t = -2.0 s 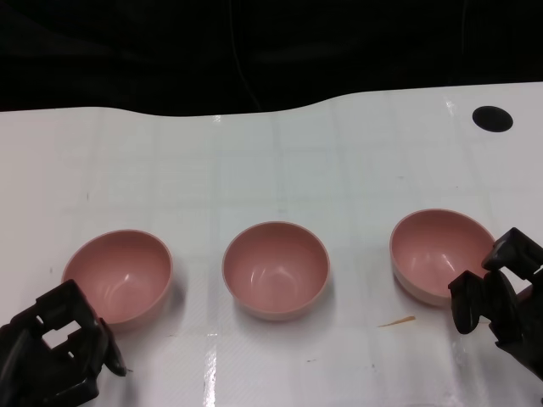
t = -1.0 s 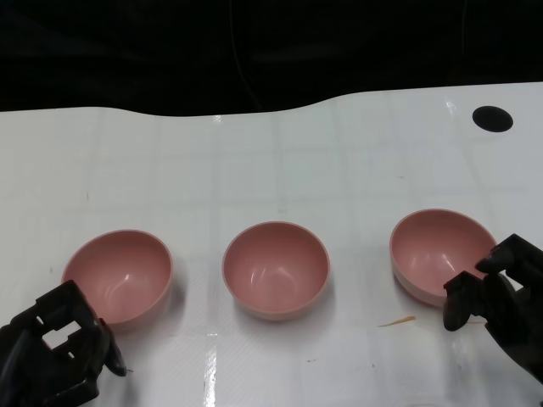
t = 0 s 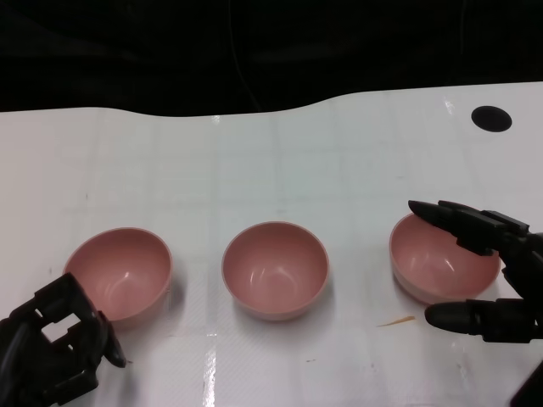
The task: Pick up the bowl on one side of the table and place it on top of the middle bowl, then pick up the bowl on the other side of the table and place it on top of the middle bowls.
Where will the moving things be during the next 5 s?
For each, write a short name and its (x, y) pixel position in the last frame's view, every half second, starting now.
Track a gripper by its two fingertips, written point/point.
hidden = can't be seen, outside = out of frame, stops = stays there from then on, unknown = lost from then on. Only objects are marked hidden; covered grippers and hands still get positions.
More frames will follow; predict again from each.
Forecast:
pink bowl: (445, 257) (445, 257) (445, 257) (445, 257) (449, 259) (456, 258) (436, 229) (416, 199) (379, 170) (313, 198) (263, 233)
left gripper: (100, 313)/(123, 366) (97, 311)/(119, 365) (91, 311)/(114, 365) (90, 310)/(113, 365) (91, 310)/(114, 365) (92, 309)/(116, 365) (98, 309)/(122, 364) (104, 309)/(128, 364) (109, 308)/(133, 363) (116, 307)/(140, 363) (120, 305)/(145, 361)
right gripper: (425, 315)/(409, 203) (417, 354)/(389, 251) (417, 347)/(389, 248) (428, 337)/(400, 237) (436, 354)/(411, 263) (429, 322)/(417, 267) (418, 292)/(408, 243) (406, 262)/(399, 218) (381, 236)/(373, 199) (326, 262)/(311, 230) (286, 295)/(265, 267)

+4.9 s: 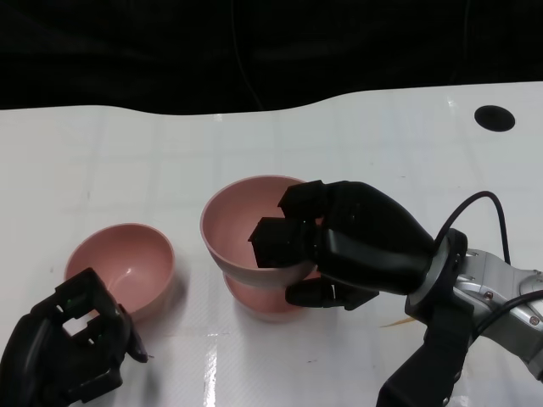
pink bowl: (262, 231) (265, 237) (269, 241) (277, 240) (284, 240) (283, 250) (288, 253) (290, 256) (289, 256) (286, 257) (285, 256)
right gripper: (286, 294)/(265, 266) (288, 298)/(266, 270) (291, 300)/(269, 272) (297, 299)/(274, 270) (302, 297)/(280, 268) (301, 307)/(279, 279) (305, 310)/(282, 281) (307, 312)/(283, 284) (306, 312)/(281, 285) stops

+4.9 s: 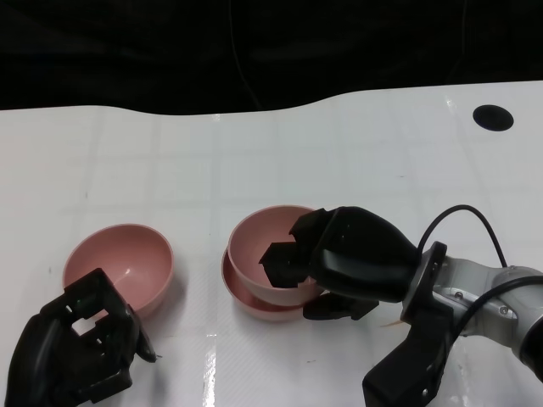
pink bowl: (284, 255) (286, 259) (275, 260) (264, 264) (267, 263) (263, 258) stops
pink bowl: (276, 270) (279, 263) (276, 263) (267, 264) (269, 264) (264, 260) stops
left gripper: (128, 305)/(154, 361) (129, 306)/(155, 362) (130, 307)/(156, 361) (130, 307)/(156, 361) (130, 306)/(155, 359) (130, 305)/(155, 359) (124, 305)/(150, 357) (105, 306)/(132, 360) (102, 305)/(129, 359) (104, 306)/(124, 347) (121, 297)/(132, 296)
right gripper: (303, 311)/(277, 287) (305, 313)/(279, 288) (306, 323)/(265, 287) (305, 329)/(246, 276) (309, 328)/(250, 272) (310, 302)/(251, 239) (375, 282)/(341, 201) (417, 305)/(408, 235) (428, 298)/(406, 286) (432, 331)/(426, 279) (437, 341)/(443, 273)

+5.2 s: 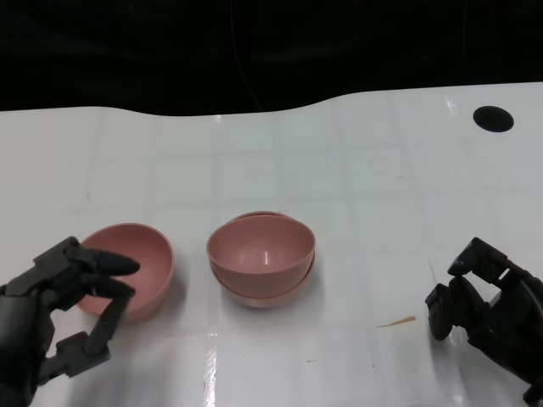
pink bowl: (118, 274) (118, 274) (118, 274) (118, 274) (118, 274) (112, 267) (118, 256) (129, 252) (131, 248) (140, 192) (193, 168)
left gripper: (132, 291)/(139, 266) (158, 314)/(162, 248) (149, 317)/(157, 244) (149, 315)/(158, 246) (138, 319)/(157, 264) (137, 326)/(155, 276) (158, 316)/(161, 266) (162, 305)/(158, 276) (157, 295)/(155, 269) (161, 249)/(165, 223) (204, 233)/(213, 208)
right gripper: (440, 338)/(449, 271) (441, 344)/(449, 278) (435, 349)/(443, 283) (430, 349)/(440, 284) (426, 349)/(436, 283) (427, 350)/(437, 285) (426, 354)/(436, 288) (425, 354)/(435, 290) (425, 357)/(434, 293) stops

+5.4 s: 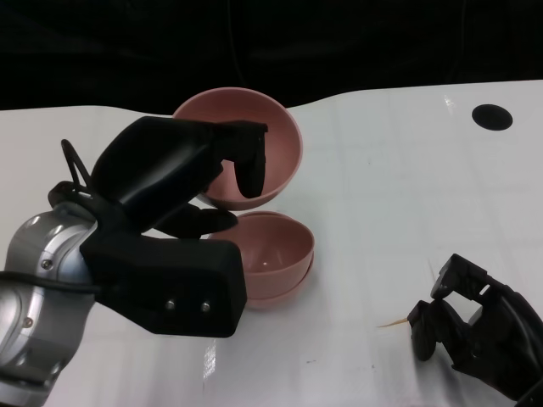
pink bowl: (236, 148) (266, 160) (281, 173) (285, 197) (287, 210) (284, 208) (276, 207) (270, 206) (265, 208) (262, 217) (259, 225)
left gripper: (238, 220)/(251, 197) (263, 230)/(276, 206) (277, 241)/(289, 217) (281, 263)/(295, 238) (283, 274)/(298, 250) (281, 272)/(296, 247) (276, 268)/(289, 243) (271, 268)/(284, 241) (266, 269)/(279, 243) (263, 274)/(276, 249) (259, 279)/(272, 256)

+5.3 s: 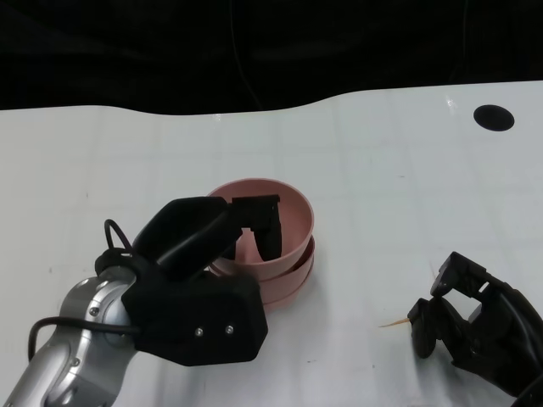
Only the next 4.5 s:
pink bowl: (258, 230) (259, 230) (260, 230) (259, 235) (258, 247) stops
left gripper: (257, 282)/(271, 259) (260, 282)/(273, 260) (261, 282)/(274, 259) (263, 285)/(280, 252) (271, 290)/(297, 235) (279, 295)/(296, 219) (276, 299)/(292, 223) (273, 315)/(288, 221) (268, 323)/(282, 226) (272, 307)/(283, 206)

